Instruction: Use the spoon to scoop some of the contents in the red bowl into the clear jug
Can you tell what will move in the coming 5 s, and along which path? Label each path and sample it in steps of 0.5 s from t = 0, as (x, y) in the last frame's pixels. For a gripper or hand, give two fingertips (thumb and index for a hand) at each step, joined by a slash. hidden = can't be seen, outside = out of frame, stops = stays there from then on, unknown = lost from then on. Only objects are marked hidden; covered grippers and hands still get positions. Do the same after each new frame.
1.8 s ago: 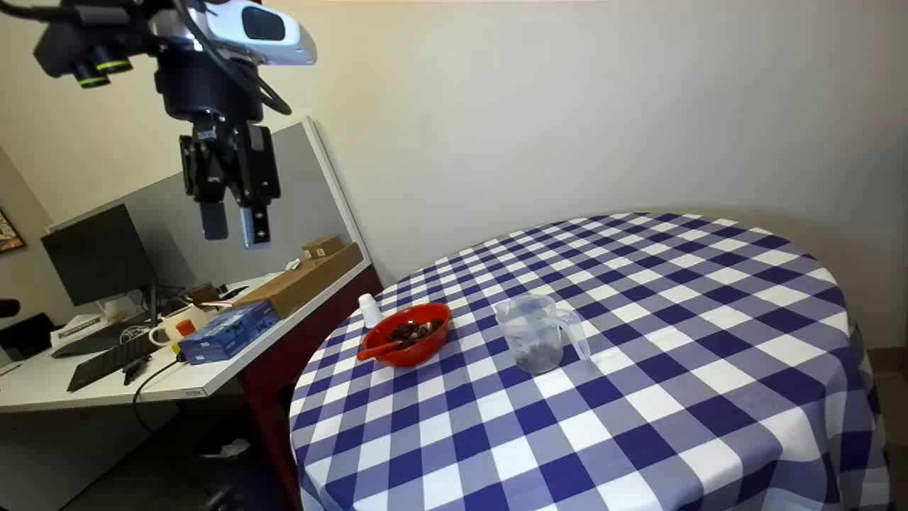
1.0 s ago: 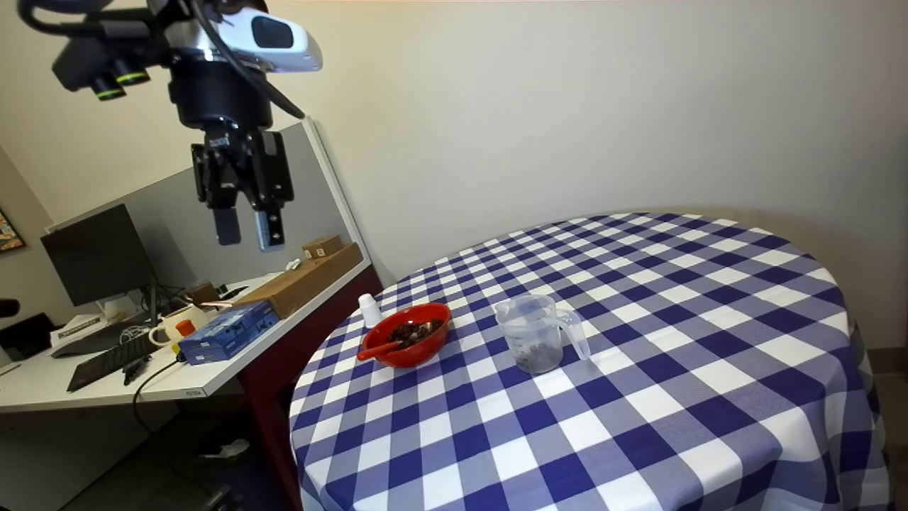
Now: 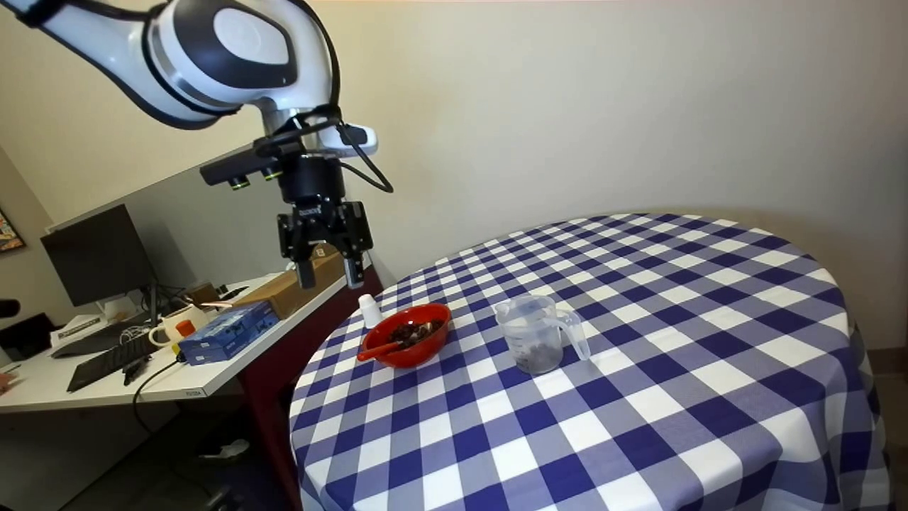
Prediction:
red-handled spoon: (394, 343) (394, 343) (394, 343) (394, 343) (394, 343) (399, 342) (404, 341) (404, 339) (410, 335) (422, 329) (424, 314)
hand on the right: (4, 383)/(17, 375) outside outside outside outside outside outside outside outside (20, 364)/(36, 360) (83, 364)/(103, 358)
gripper: (356, 287)/(312, 288) (383, 300)/(343, 302) (378, 320)/(341, 321) (383, 334)/(347, 335) (387, 346)/(353, 347) (379, 355)/(364, 356) (377, 356)/(369, 356) (376, 354)/(369, 354) (384, 347)/(376, 349) (401, 340)/(393, 346) (406, 320)/(398, 328)

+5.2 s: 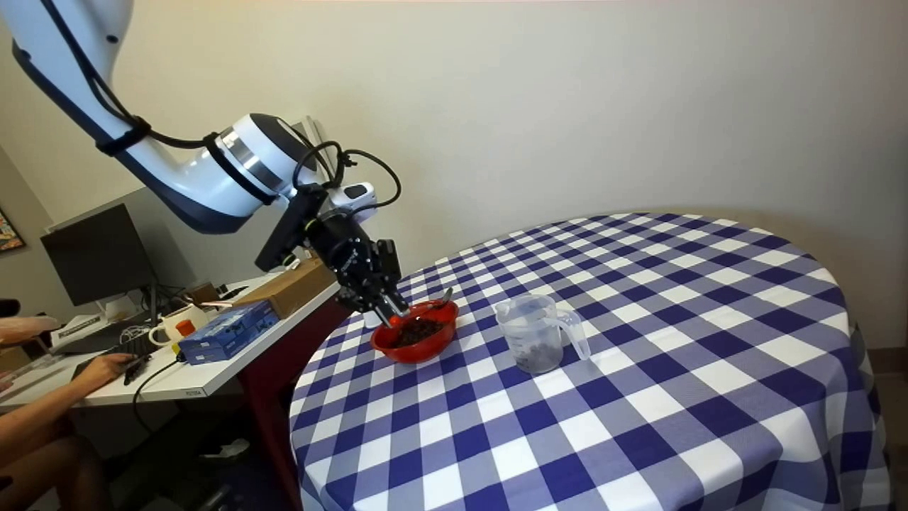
red-handled spoon: (424, 308) (418, 304) (404, 307) (399, 316) (400, 326) (408, 327) (413, 331) (412, 338) stops
hand on the right: (111, 363)/(133, 356) (103, 367)/(121, 362) (94, 365)/(111, 359) (37, 374)/(53, 371) (32, 370)/(47, 368) (25, 371)/(41, 369) (29, 366)/(44, 363) (33, 367)/(47, 364) (35, 363)/(50, 359) stops
gripper: (406, 315)/(398, 323) (402, 306)/(396, 316) (389, 304)/(384, 316) (382, 312)/(377, 324) (383, 324)/(378, 336) (393, 319)/(387, 331) (402, 326)/(396, 338) (395, 337)/(389, 347) (391, 343)/(384, 352) (393, 346)/(384, 353) (385, 347)/(376, 352)

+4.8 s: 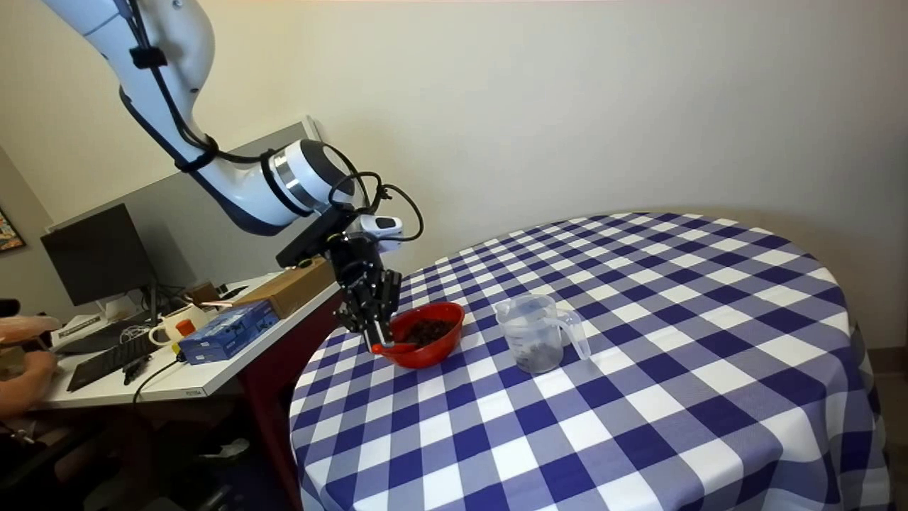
red-handled spoon: (409, 343) (405, 339) (402, 335) (400, 332) (400, 330) (391, 327) (385, 321) (384, 310) (392, 299) (404, 286) (420, 275)
gripper: (389, 346)/(380, 352) (377, 347)/(368, 352) (370, 342)/(361, 346) (376, 336)/(368, 339) (379, 335)/(370, 338) (367, 334)/(358, 337) (361, 326)/(352, 328) (359, 317)/(350, 319) (365, 307)/(356, 309) (377, 295)/(367, 296) (392, 283)/(383, 285)

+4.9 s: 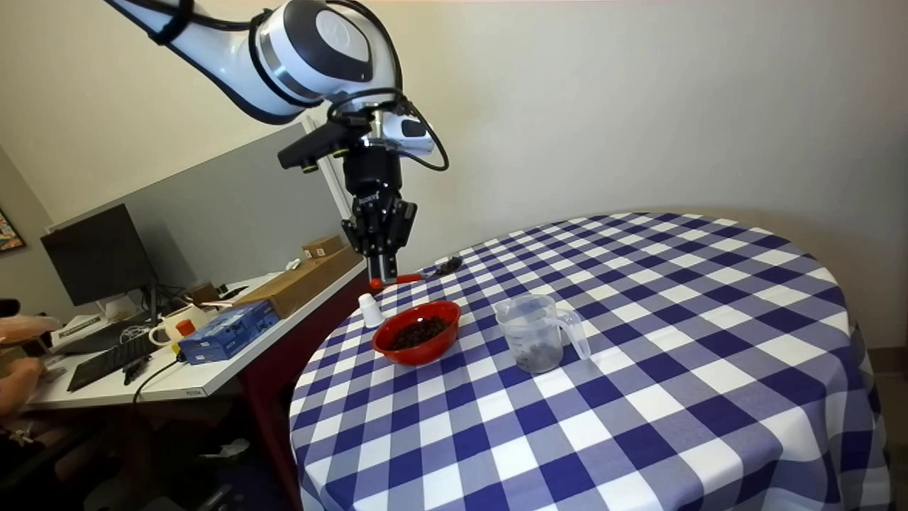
red-handled spoon: (418, 275) (433, 273) (448, 273) (461, 279) (468, 284) (475, 288) (482, 293) (493, 296) (501, 294) stops
hand on the right: (24, 366)/(41, 362) (49, 352)/(66, 349) (62, 343)/(78, 340) (45, 355)/(62, 353) (41, 375)/(58, 374) (30, 375)/(46, 375) (13, 375)/(28, 373) stops
gripper: (390, 284)/(381, 286) (399, 281)/(390, 282) (413, 285)/(404, 285) (425, 291)/(415, 291) (430, 298)/(421, 298) (435, 302)/(425, 302) (441, 310)/(431, 309) (453, 312)/(442, 313) (463, 310)/(452, 311) stops

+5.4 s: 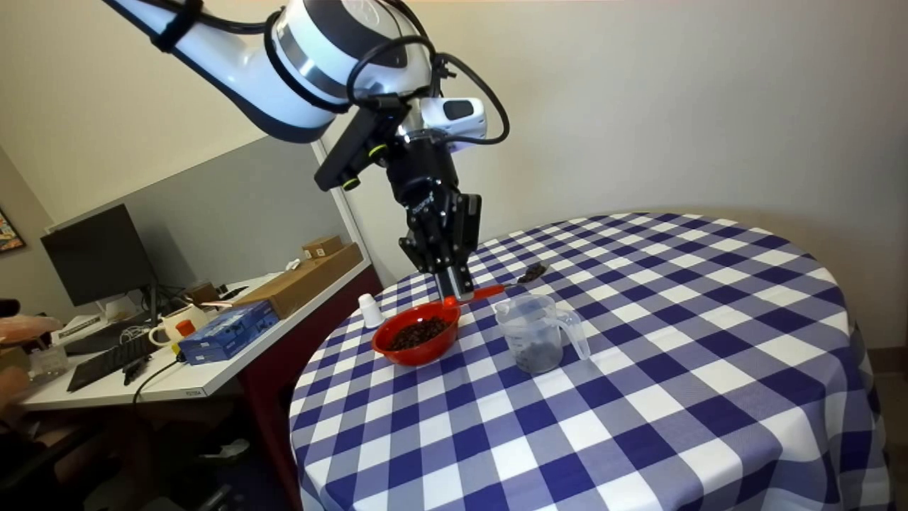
red-handled spoon: (498, 287) (503, 284) (504, 284) (511, 278) (515, 273) (510, 273) (506, 274) (478, 276) (417, 286) (373, 321) (381, 330)
hand on the right: (14, 372)/(30, 369) (16, 373)/(31, 370) (27, 378)/(44, 376) (40, 374)/(58, 373) (20, 370)/(37, 369) stops
gripper: (467, 301)/(457, 306) (473, 298)/(463, 303) (472, 298)/(462, 305) (483, 288)/(473, 297) (488, 283)/(478, 293) (485, 282)/(476, 294) (482, 284)/(474, 296) (454, 288)/(446, 297) (390, 294)/(382, 301) (351, 328)/(341, 333) (360, 340)/(350, 344)

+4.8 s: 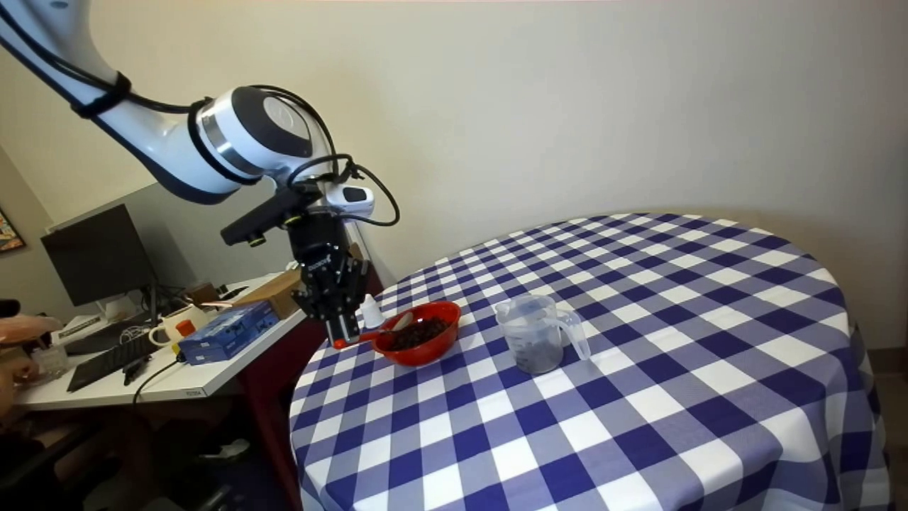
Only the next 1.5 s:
red-handled spoon: (376, 332) (390, 329) (406, 338) (406, 340)
gripper: (353, 341)/(343, 345) (368, 336)/(359, 339) (381, 345)/(372, 348) (387, 341)/(360, 347)

